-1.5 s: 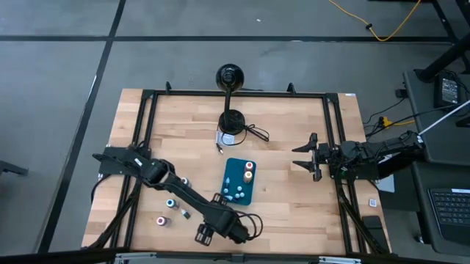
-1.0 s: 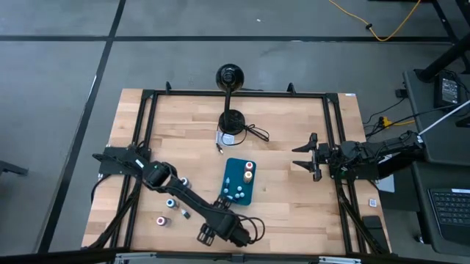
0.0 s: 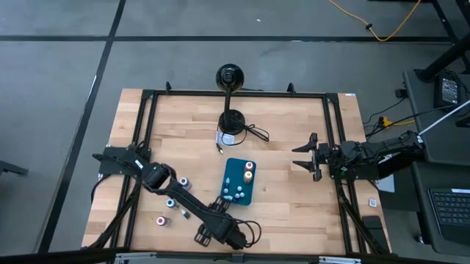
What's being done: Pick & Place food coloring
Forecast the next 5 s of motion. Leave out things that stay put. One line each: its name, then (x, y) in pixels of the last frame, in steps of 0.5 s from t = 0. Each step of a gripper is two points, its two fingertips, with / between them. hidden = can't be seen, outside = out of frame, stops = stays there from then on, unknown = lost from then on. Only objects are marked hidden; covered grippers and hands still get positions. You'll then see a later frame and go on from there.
robot's left gripper: (213, 212)/(207, 223) (212, 210)/(204, 220) (212, 210)/(203, 218) (208, 211)/(203, 214) (202, 214)/(202, 215) (195, 223)/(195, 224) (201, 219)/(197, 226) (202, 215)/(198, 222) stops

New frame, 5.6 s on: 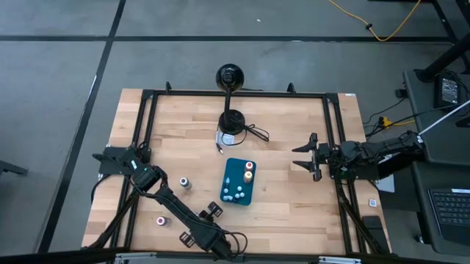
robot's left gripper: (201, 218)/(199, 220) (201, 211)/(195, 219) (202, 213)/(195, 221) (198, 214)/(194, 219) (197, 215)/(195, 217) (203, 215)/(201, 218) (220, 204)/(219, 208) (231, 184)/(230, 188) (229, 193)/(228, 196) (234, 188)/(233, 191) (235, 191)/(234, 195)

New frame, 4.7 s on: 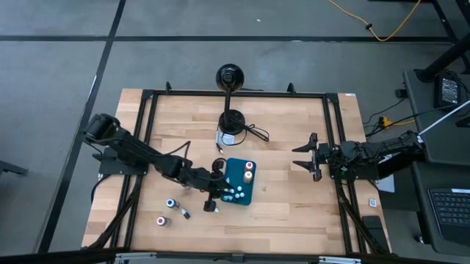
red food coloring bottle: (228, 191) (231, 189) (233, 188) (234, 186) (233, 184) (230, 182) stops
robot's left gripper: (235, 190)/(234, 193) (236, 188)/(236, 191) (237, 189)/(237, 192) (237, 189)/(236, 193) (237, 190)/(236, 194) (230, 187)/(229, 192) (203, 194)/(199, 206) (194, 205)/(188, 216) (206, 209)/(198, 219) (215, 212)/(207, 221) (222, 210)/(214, 219)

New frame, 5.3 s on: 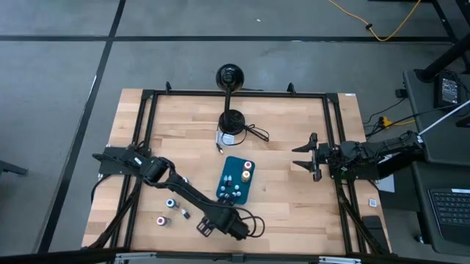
robot's left gripper: (221, 206)/(213, 215) (217, 205)/(210, 213) (212, 207)/(209, 211) (207, 207)/(205, 210) (211, 210)/(208, 213) (241, 195)/(240, 198) (249, 194)/(248, 198) (248, 194)/(248, 197) (246, 189)/(246, 193) stops

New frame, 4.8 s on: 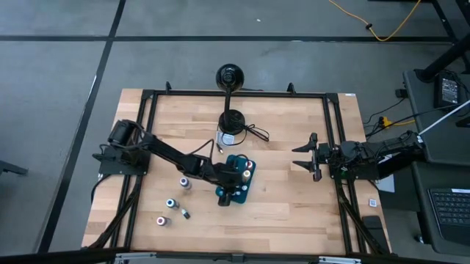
robot's left gripper: (246, 188)/(245, 191) (245, 188)/(245, 191) (246, 185)/(245, 191) (244, 183)/(243, 190) (228, 177)/(229, 187) (208, 179)/(214, 185) (190, 170)/(197, 176) (183, 173)/(192, 181) (182, 176)/(191, 185) (182, 179)/(190, 187) (183, 181)/(188, 186)

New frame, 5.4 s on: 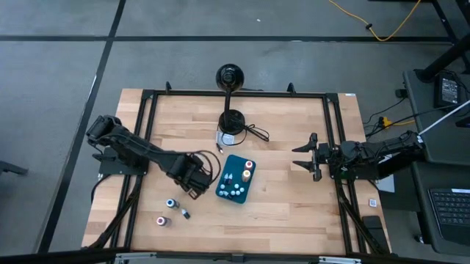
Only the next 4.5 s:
robot's left gripper: (184, 179)/(188, 183) (201, 159)/(205, 164) (228, 156)/(230, 161) (236, 159)/(238, 165) (237, 162)/(240, 169) (232, 154)/(237, 166) (218, 163)/(226, 173) (185, 180)/(195, 188) (169, 197)/(180, 205) (165, 201)/(176, 208)

